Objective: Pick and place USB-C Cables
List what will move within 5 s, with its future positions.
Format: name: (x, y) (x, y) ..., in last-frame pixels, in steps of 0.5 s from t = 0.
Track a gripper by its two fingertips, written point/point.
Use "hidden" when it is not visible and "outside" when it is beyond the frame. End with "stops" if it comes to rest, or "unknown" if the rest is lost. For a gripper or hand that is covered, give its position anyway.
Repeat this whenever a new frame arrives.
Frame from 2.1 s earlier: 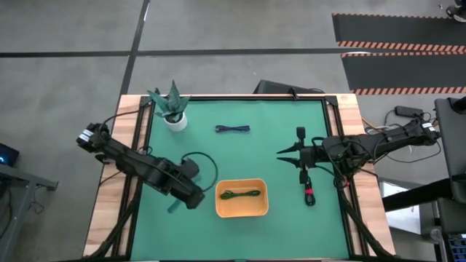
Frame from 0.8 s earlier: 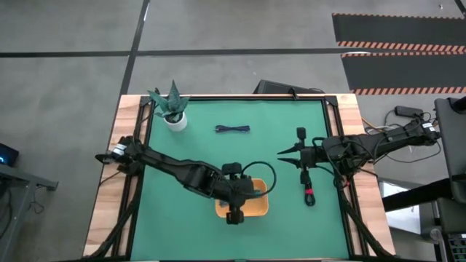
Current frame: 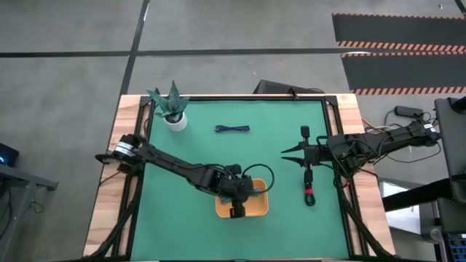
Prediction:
light blue cable: (241, 196) (241, 197) (241, 199) (241, 199) (241, 199) (241, 199) (242, 205) stops
robot's left gripper: (248, 194)/(249, 194) (250, 196)/(250, 196) (248, 197)/(248, 197) (248, 196)/(249, 197) (249, 196)/(249, 197) (249, 196)/(249, 197) (248, 193)/(249, 199) (249, 191)/(249, 197) (241, 179)/(240, 185) (223, 157)/(223, 165) (207, 141)/(208, 148)
robot's right gripper: (281, 157)/(281, 153) (281, 157)/(281, 153) (281, 157)/(281, 153) (281, 157)/(281, 153) (281, 157)/(281, 153) (281, 157)/(281, 153) (281, 157)/(281, 153) (281, 157)/(281, 153) (280, 157)/(280, 153) (270, 149)/(271, 146) (252, 132)/(252, 129)

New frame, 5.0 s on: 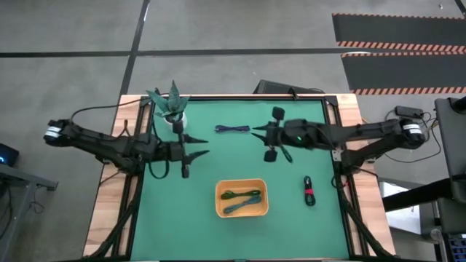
purple cable: (232, 129) (232, 129) (232, 129) (232, 129) (232, 129) (233, 129) (233, 129) (232, 141) (231, 154) (233, 172) (239, 186)
robot's right gripper: (252, 132)/(252, 129) (235, 124)/(235, 121) (234, 121)/(235, 116) (236, 127)/(237, 120) (238, 130)/(239, 123) (239, 128)/(239, 126) (240, 127)/(240, 127) (238, 124)/(238, 124) (237, 143)/(237, 143) (241, 171)/(241, 171) (248, 185)/(248, 185)

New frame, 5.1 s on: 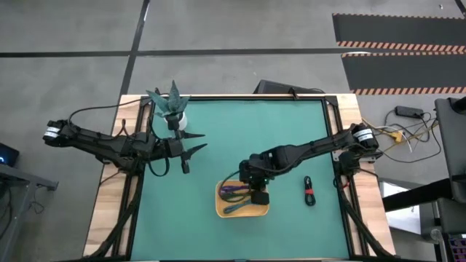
robot's right gripper: (249, 187)/(249, 187) (251, 187)/(251, 187) (249, 187)/(249, 187) (249, 187)/(249, 187) (249, 187)/(249, 187) (249, 188)/(249, 186) (248, 189)/(248, 186) (248, 188)/(248, 186) (267, 185)/(268, 184) (290, 186)/(294, 182) (306, 191)/(313, 187)

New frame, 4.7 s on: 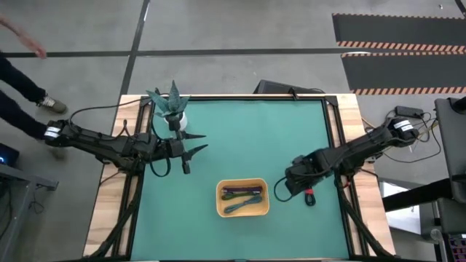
black cable with red strap: (309, 191) (309, 191) (309, 191) (308, 191) (308, 191) (304, 189) (290, 176) (276, 161) (256, 164) (248, 175) (250, 179)
robot's left gripper: (204, 135)/(206, 142) (204, 135)/(206, 142) (204, 135)/(206, 142) (204, 135)/(206, 142) (204, 135)/(206, 142) (204, 135)/(206, 142) (204, 135)/(206, 142) (204, 135)/(206, 142) (204, 134)/(206, 141) (216, 149)/(216, 156) (232, 157)/(232, 166)
robot's right gripper: (299, 188)/(306, 184) (305, 190)/(313, 186) (304, 189)/(312, 186) (303, 189)/(308, 187) (303, 189)/(306, 187) (299, 187)/(303, 185) (285, 174)/(288, 171) (270, 156)/(273, 153) (251, 158)/(253, 153) (246, 178)/(245, 173) (251, 182)/(250, 177)

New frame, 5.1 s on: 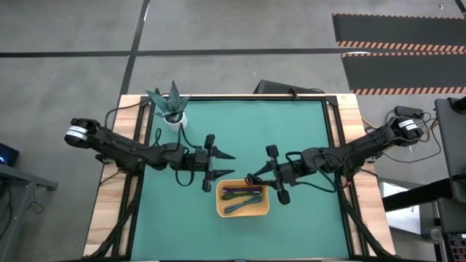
black cable with red strap: (251, 180) (250, 178) (251, 178) (251, 177) (250, 175) (249, 173) (248, 177) (245, 182) (250, 193) (245, 198) (241, 201)
robot's left gripper: (234, 157)/(233, 168) (249, 166)/(247, 181) (254, 170)/(252, 183) (253, 174)/(253, 179) (253, 173)/(253, 178) (252, 170)/(252, 174) (248, 174)/(249, 178) (243, 182)/(244, 186) (250, 192)/(251, 197) (240, 198)/(241, 203) (237, 203)/(238, 207)
robot's right gripper: (252, 182)/(251, 177) (251, 179)/(250, 174) (252, 180)/(251, 175) (252, 180)/(251, 175) (255, 182)/(252, 171) (271, 178)/(267, 165) (278, 176)/(274, 164) stops

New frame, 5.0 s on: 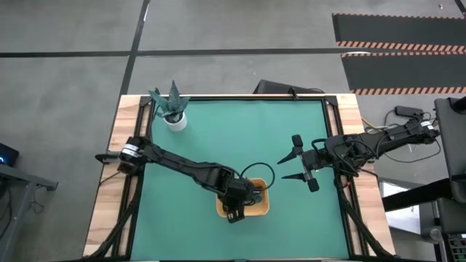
robot's left gripper: (237, 203)/(238, 207) (243, 200)/(244, 204) (241, 199)/(242, 203) (239, 199)/(240, 203) (240, 199)/(241, 202) (240, 199)/(241, 203) (240, 199)/(241, 203) (240, 200)/(241, 204) (240, 199)/(241, 205) (238, 197)/(240, 203) (234, 191)/(232, 197)

